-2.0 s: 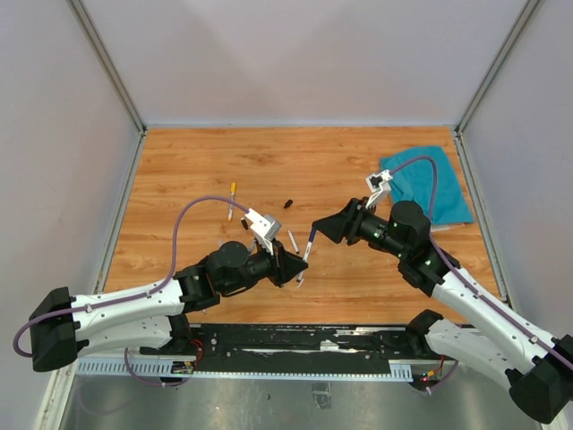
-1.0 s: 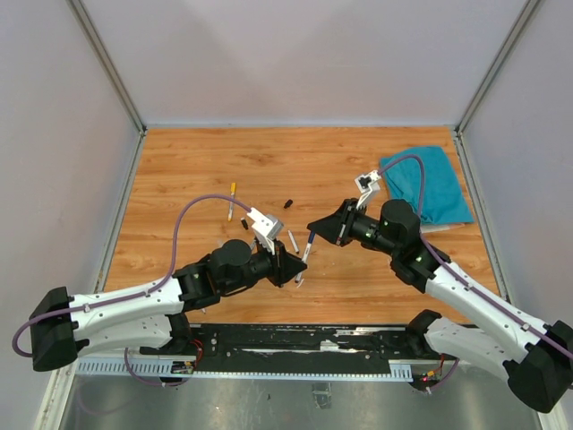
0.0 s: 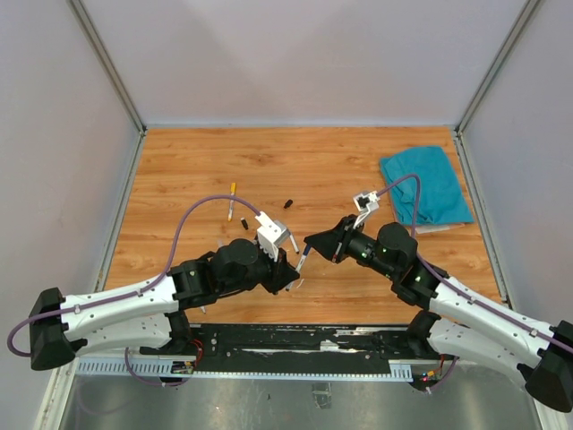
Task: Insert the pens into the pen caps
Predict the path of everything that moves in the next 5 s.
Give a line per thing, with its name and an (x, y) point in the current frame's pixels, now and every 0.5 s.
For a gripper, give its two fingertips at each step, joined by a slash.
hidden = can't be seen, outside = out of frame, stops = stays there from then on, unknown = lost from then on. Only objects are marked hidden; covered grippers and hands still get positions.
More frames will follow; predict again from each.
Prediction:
white marker with dark blue cap: (299, 266) (297, 269) (300, 265) (294, 253) hidden hidden hidden (243, 201) stops
robot's left gripper: (297, 269)/(299, 271) (295, 273)/(296, 274) (298, 270)/(300, 272) (294, 263)/(295, 264) (276, 230)/(278, 231) (249, 210)/(251, 210) (242, 205)/(244, 205) stops
robot's right gripper: (305, 241)/(307, 240) (303, 245)/(305, 244) (305, 239)/(307, 238) (315, 235)/(331, 227) (328, 250)/(349, 241) (335, 256)/(356, 248) (338, 261)/(359, 253) (338, 264)/(359, 256) (337, 266)/(358, 257) stops

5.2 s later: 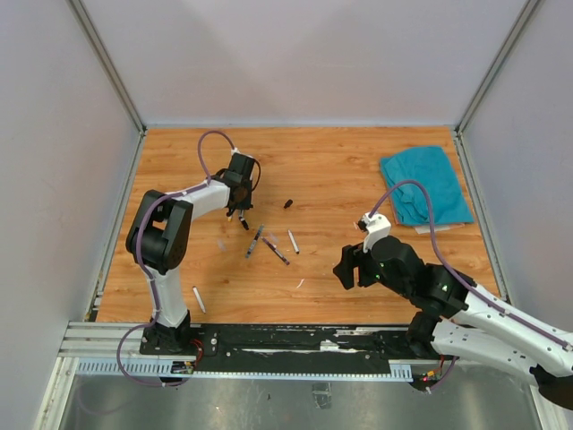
teal and black pen: (254, 241) (254, 241) (254, 241) (254, 241) (253, 238) (256, 230) (258, 221) (262, 215) (280, 230) (296, 239) (300, 238)
robot's left gripper: (240, 205)/(244, 205) (241, 192)/(247, 192) (234, 211)/(241, 211) (249, 250)/(257, 251) (247, 246)/(254, 247) (245, 243)/(251, 245) (248, 244)/(250, 244) (258, 228)/(260, 228) (276, 243)/(278, 244) (292, 254)/(294, 255) (296, 254)/(297, 255)
robot's right gripper: (335, 268)/(356, 259) (334, 269)/(356, 260) (333, 270)/(355, 260) (332, 270)/(353, 260) (330, 270)/(352, 261) (329, 271)/(351, 262) (329, 271)/(351, 262) (325, 259)/(346, 252) (310, 234)/(326, 235) (304, 227)/(316, 230) (301, 230)/(303, 231)

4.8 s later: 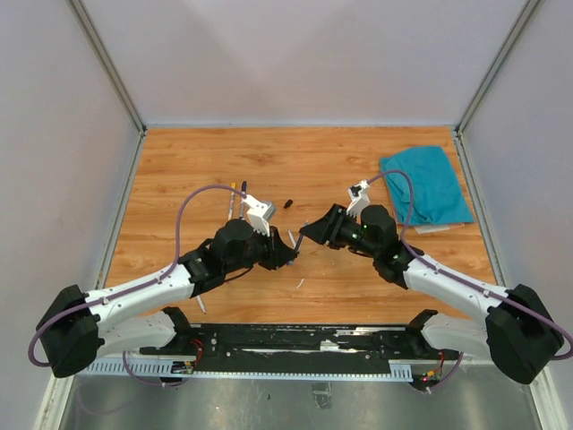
teal and black pen: (300, 238) (299, 238) (299, 238) (283, 230) (264, 221) (240, 209) (198, 197) (181, 204) (180, 206) (180, 207) (185, 207)
robot's left gripper: (295, 253)/(296, 254) (296, 253)/(300, 255) (296, 253)/(301, 255) (297, 253)/(298, 253) (277, 239)/(278, 239) (244, 226)/(245, 227) (200, 210)/(201, 210) (192, 217)/(193, 217) stops
robot's right gripper: (301, 229)/(308, 231) (300, 230)/(301, 230) (298, 230)/(299, 230) (299, 230)/(307, 231) (319, 234)/(334, 230) (300, 234)/(313, 228) (243, 253)/(256, 244) (223, 246)/(237, 238) (215, 247)/(226, 240) (219, 246)/(223, 243) (235, 256)/(238, 254)

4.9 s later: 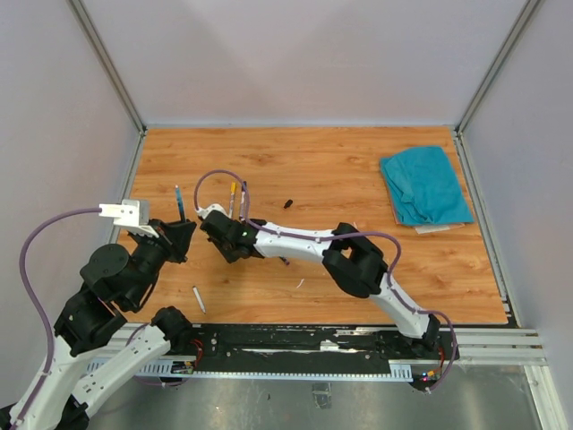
teal and black pen: (181, 208) (201, 203) (215, 204) (214, 206) (213, 207) (226, 211) (239, 216) (258, 224) (279, 235) (301, 247) (305, 249)
robot's left gripper: (192, 221)/(193, 221) (211, 219)/(212, 219) (221, 219)/(222, 220) (219, 221)/(220, 222) (219, 222)/(220, 222) (218, 222)/(219, 222) (235, 225)/(236, 225) (273, 244)/(274, 244) (291, 253)/(292, 254) (303, 263)/(304, 263) (307, 266)/(308, 266)
robot's right gripper: (229, 254)/(232, 251) (272, 264)/(275, 262) (330, 284)/(333, 283) (331, 290)/(343, 285) (334, 290)/(343, 286) (336, 289)/(340, 287) (338, 286)/(342, 284) (334, 264)/(338, 263) (334, 231)/(337, 231) (327, 209)/(330, 209) (318, 211)/(321, 210)

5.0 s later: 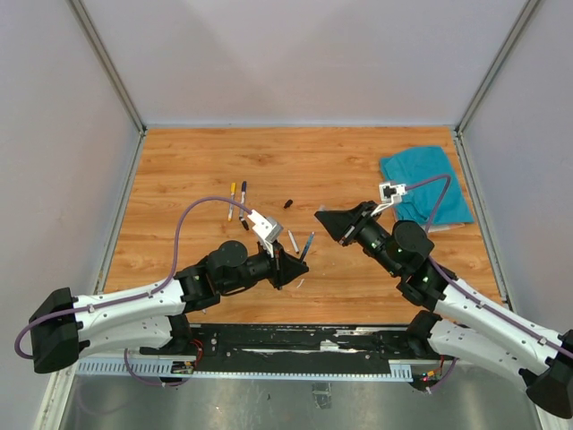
clear pen cap: (321, 210) (317, 216) (319, 216) (316, 220) (314, 223) (311, 227) (310, 230) (309, 232) (308, 234) stops
robot's right gripper: (318, 211)/(320, 211) (314, 217)/(317, 216) (315, 217)/(318, 217) (316, 219)/(318, 219) (312, 224)/(314, 224) (309, 230)/(312, 229) (311, 236)/(324, 231) (312, 217)/(328, 213) (306, 220)/(310, 219) (303, 225)/(306, 224) (306, 230)/(309, 229)

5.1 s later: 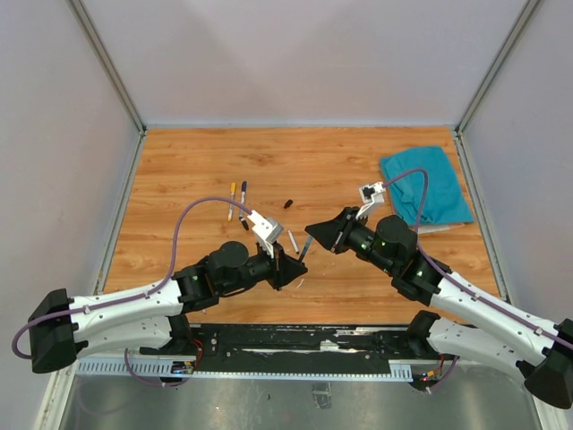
teal and black pen: (304, 252) (302, 257) (300, 262) (298, 264) (298, 254) (297, 244) (298, 239) (299, 242) (299, 243) (300, 244) (300, 249)
clear pen cap: (310, 237) (307, 243) (305, 248) (303, 250) (302, 239) (301, 227) (301, 222) (303, 225) (304, 227) (305, 228) (305, 233)
robot's left gripper: (305, 265)/(306, 266) (307, 266)/(308, 267) (303, 272)/(304, 273) (302, 277)/(302, 277) (307, 258)/(307, 258) (303, 252)/(304, 253) (305, 255)/(306, 256) (305, 256)/(306, 256) (305, 257)/(306, 258) stops
robot's right gripper: (307, 228)/(309, 228) (307, 231)/(310, 231) (302, 239)/(305, 239) (301, 245)/(304, 245) (310, 236)/(320, 232) (323, 219)/(344, 210) (298, 217)/(311, 210) (296, 216)/(309, 210) (298, 215)/(311, 210) (299, 214)/(302, 213) (302, 222)/(304, 221)

